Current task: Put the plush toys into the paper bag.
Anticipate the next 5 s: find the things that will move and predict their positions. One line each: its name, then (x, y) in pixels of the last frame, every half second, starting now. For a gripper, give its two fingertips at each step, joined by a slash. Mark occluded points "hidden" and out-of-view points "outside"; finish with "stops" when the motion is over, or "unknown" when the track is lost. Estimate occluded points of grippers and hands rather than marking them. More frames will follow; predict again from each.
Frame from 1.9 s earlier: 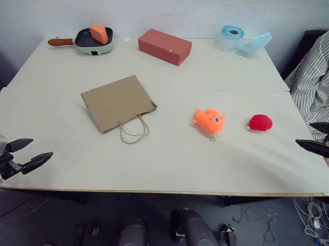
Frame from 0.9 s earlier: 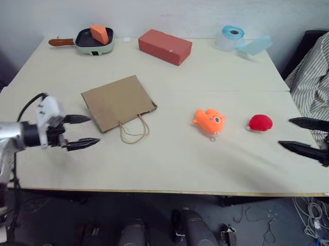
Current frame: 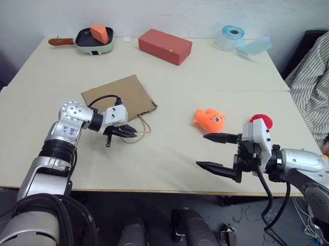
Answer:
brown paper bag: (119, 104) (131, 120) (138, 124) (145, 129) (146, 131) (150, 129) (152, 127) (156, 127) stops
orange fish plush toy: (209, 120) (209, 120) (209, 120) (209, 120) (209, 120) (209, 120) (209, 120) (210, 120) (218, 117) (225, 114) (202, 129)
left gripper: (137, 132)/(137, 136) (143, 97)/(144, 99) (154, 88)/(155, 91) (165, 80)/(165, 83) (176, 93)/(176, 95) (173, 94)/(173, 96) (166, 93)/(167, 95) (163, 94)/(163, 96) (164, 95)/(164, 97) (165, 96)/(165, 99) (171, 95)/(171, 98)
right gripper: (203, 136)/(196, 162) (191, 116)/(183, 131) (166, 122)/(159, 136) (141, 127)/(135, 141) (131, 128)/(126, 143) (139, 129)/(135, 140) (150, 132)/(148, 139) (175, 134)/(171, 142) (197, 129)/(193, 135) (218, 124)/(215, 129) (206, 136)/(203, 139)

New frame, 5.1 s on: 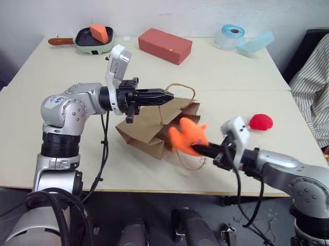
brown paper bag: (157, 127) (155, 128) (148, 112) (155, 119) (158, 125) (157, 126) (155, 127) (155, 122) (152, 115) (148, 124) (151, 125)
orange fish plush toy: (188, 137) (166, 133) (152, 115) (154, 122) (154, 128) (155, 130) (154, 130) (155, 126) (154, 118) (150, 126) (152, 128)
red plush toy: (259, 122) (259, 122) (259, 122) (259, 122) (259, 122) (256, 120) (217, 125) (180, 124) (169, 112) (169, 122) (175, 129)
left gripper: (174, 95)/(174, 97) (178, 104)/(179, 106) (178, 104)/(178, 106) (169, 100)/(169, 102) (167, 97)/(168, 99) (169, 98)/(169, 101) (167, 97)/(168, 100) (170, 98)/(170, 101) (172, 100)/(172, 103) (167, 94)/(167, 97) (164, 94)/(164, 96)
right gripper: (193, 143)/(191, 147) (169, 135)/(167, 139) (154, 120)/(152, 125) (167, 115)/(161, 127) (246, 120)/(241, 126) (256, 115)/(251, 119) (212, 118)/(208, 122) (174, 118)/(171, 121) (166, 105)/(162, 110) (173, 111)/(165, 120) (201, 128)/(186, 140)

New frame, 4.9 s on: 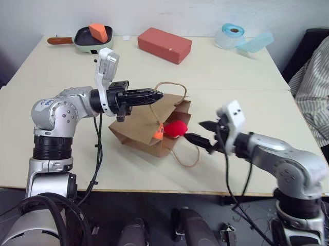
brown paper bag: (151, 125) (152, 126) (151, 126) (156, 121) (172, 123) (181, 127) (182, 128) (183, 126) (185, 121) (178, 119) (171, 117)
orange fish plush toy: (152, 128) (153, 128) (152, 128) (155, 125) (169, 126) (178, 130) (178, 131) (179, 130) (181, 126) (176, 123) (170, 121)
red plush toy: (175, 129) (176, 129) (174, 128) (175, 114) (186, 106) (196, 110) (197, 112) (198, 111) (200, 110) (193, 106) (181, 101)
left gripper: (163, 93)/(163, 96) (167, 95)/(167, 98) (168, 95)/(168, 98) (164, 79)/(164, 82) (163, 75)/(164, 77) (156, 78)/(158, 84) (151, 106)/(157, 122) (161, 129)/(171, 150) (167, 126)/(180, 147) (165, 125)/(177, 146) (160, 122)/(172, 145)
right gripper: (198, 124)/(184, 135) (209, 148)/(194, 158) (200, 150)/(195, 155) (206, 124)/(204, 126) (211, 96)/(210, 98) (225, 91)/(221, 95) (225, 126)/(222, 130) (197, 146)/(196, 148) (182, 139)/(181, 142) (176, 136)/(175, 138) (172, 134)/(171, 136)

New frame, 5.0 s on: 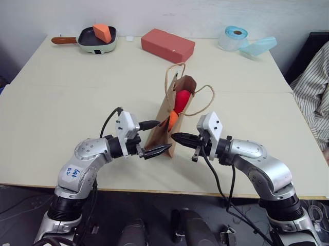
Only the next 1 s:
brown paper bag: (171, 117) (181, 129) (192, 141)
orange fish plush toy: (170, 121) (175, 132) (180, 143)
red plush toy: (181, 101) (196, 119) (211, 136)
left gripper: (160, 122)/(172, 145) (164, 125)/(171, 138) (167, 127)/(169, 132)
right gripper: (172, 134)/(171, 136) (203, 143)/(202, 145) (235, 151)/(233, 154)

